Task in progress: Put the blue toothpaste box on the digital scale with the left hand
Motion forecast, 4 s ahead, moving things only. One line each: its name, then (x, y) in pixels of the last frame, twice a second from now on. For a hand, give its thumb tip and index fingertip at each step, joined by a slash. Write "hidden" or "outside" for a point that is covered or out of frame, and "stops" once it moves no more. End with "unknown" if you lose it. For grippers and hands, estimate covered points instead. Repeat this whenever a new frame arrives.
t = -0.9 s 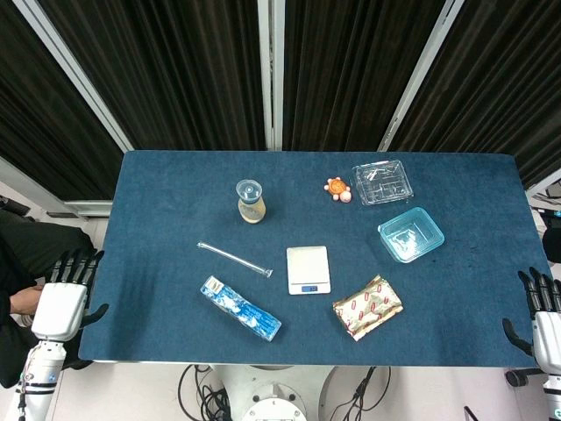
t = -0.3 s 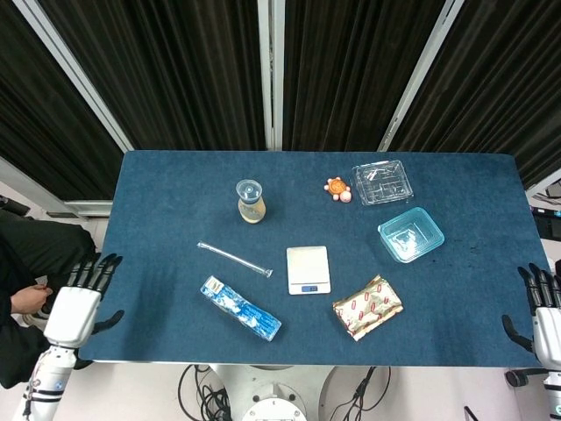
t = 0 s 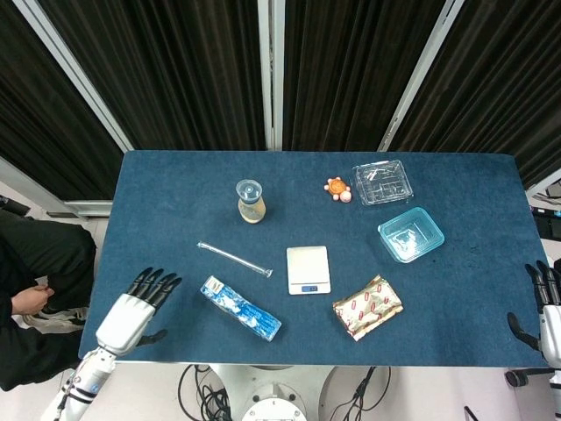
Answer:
blue toothpaste box: (241, 309) (241, 309) (241, 309) (239, 312) (267, 291) (296, 267) (306, 261) (311, 261) (311, 261)
left robot hand: (167, 332)/(181, 278) (216, 338)/(241, 289) (231, 330)/(258, 288) (230, 322)/(248, 300) (252, 300)/(273, 275) (282, 276)/(301, 251) (295, 272)/(311, 246) (301, 274)/(327, 228) (293, 275)/(317, 229)
right robot hand: (509, 313)/(526, 264) (513, 314)/(530, 265) (513, 318)/(528, 268) (511, 318)/(524, 268) (508, 318)/(521, 269) (520, 318)/(537, 268) (517, 318)/(533, 269) (522, 318)/(540, 268) (522, 316)/(540, 267)

